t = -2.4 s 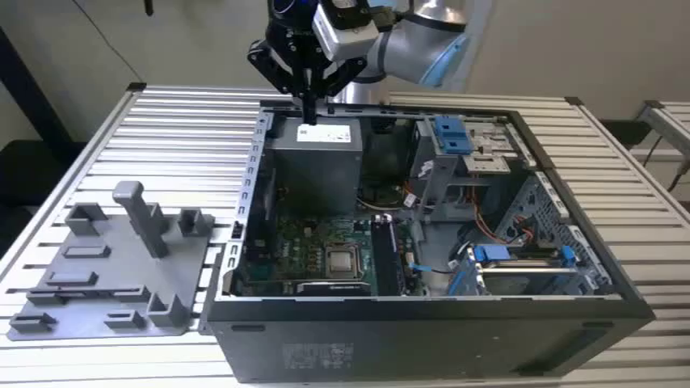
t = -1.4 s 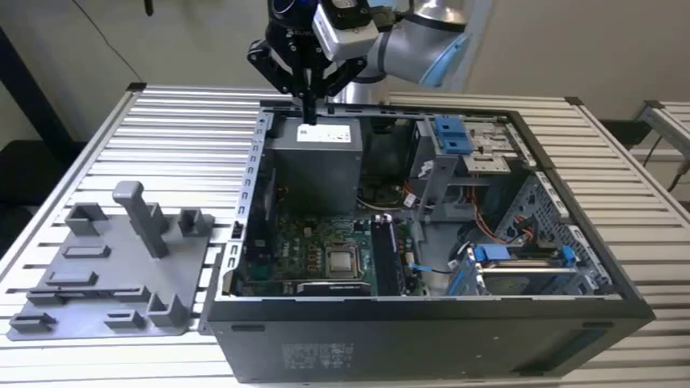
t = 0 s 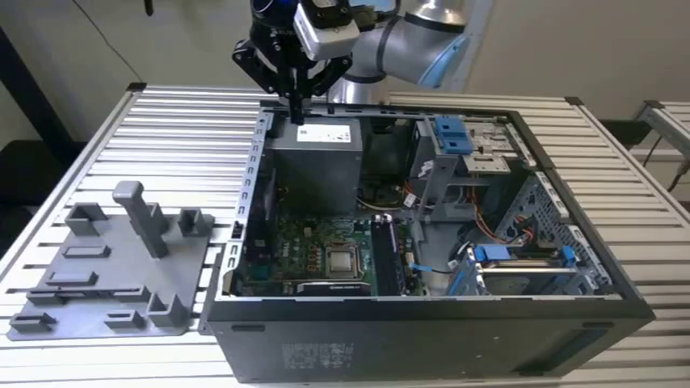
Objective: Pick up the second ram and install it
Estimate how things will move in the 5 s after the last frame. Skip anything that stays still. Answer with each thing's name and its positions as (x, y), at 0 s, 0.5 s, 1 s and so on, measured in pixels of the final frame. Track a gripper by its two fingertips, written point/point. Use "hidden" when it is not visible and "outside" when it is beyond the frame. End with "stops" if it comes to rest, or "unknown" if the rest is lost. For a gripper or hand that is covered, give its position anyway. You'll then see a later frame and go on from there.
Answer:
gripper: (296, 119)/(296, 119) (292, 119)/(292, 119) (290, 119)/(289, 119) (286, 119)/(285, 119) (278, 119)/(277, 119) (267, 119)/(266, 119) (255, 119)/(255, 119) (247, 120)/(247, 119) (238, 119)/(238, 119) (230, 119)/(229, 119) (220, 119)/(220, 119)

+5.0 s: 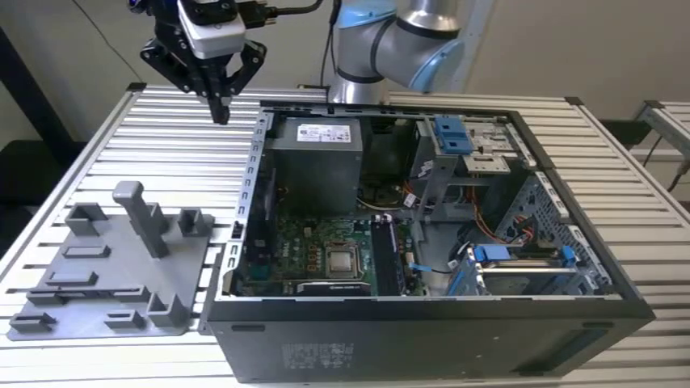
gripper: (220, 119)/(220, 119) (212, 120)/(211, 120) (203, 120)/(203, 120) (191, 120)/(191, 120) (182, 120)/(181, 120) (172, 120)/(171, 120) (161, 120)/(160, 120) (151, 120)/(151, 120) (140, 120)/(140, 120) (129, 120)/(129, 120) (117, 120)/(117, 120)

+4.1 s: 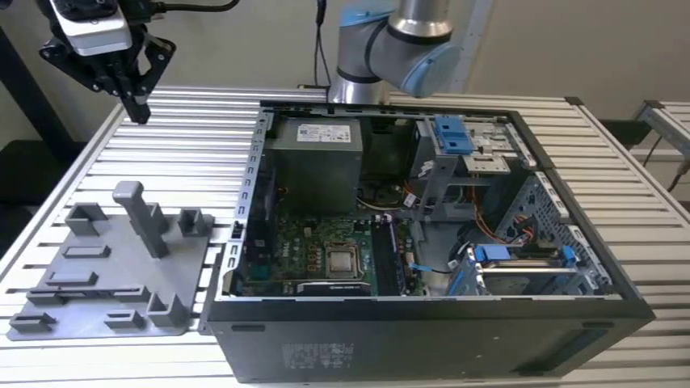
gripper: (138, 120)/(138, 120) (127, 120)/(126, 120) (115, 120)/(114, 120) (103, 120)/(102, 120) (90, 120)/(90, 120) (79, 119)/(78, 119) (67, 119)/(67, 119) (65, 119)/(65, 119) (63, 120)/(62, 120) (57, 125)/(57, 125) (51, 131)/(50, 131)

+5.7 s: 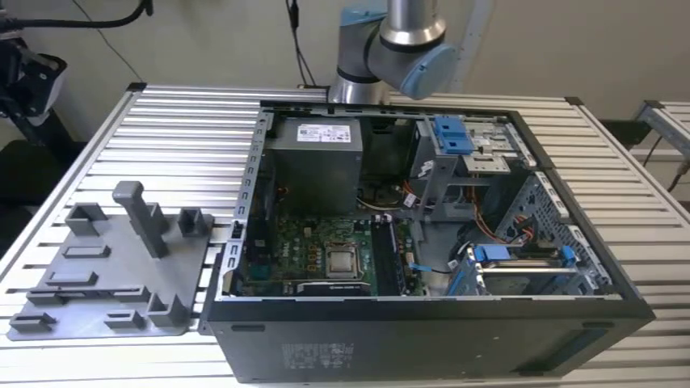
gripper: (39, 143)/(39, 143) (33, 150)/(32, 150) (26, 156)/(26, 156) (19, 164)/(19, 164) (12, 173)/(12, 173) (5, 181)/(4, 181) stops

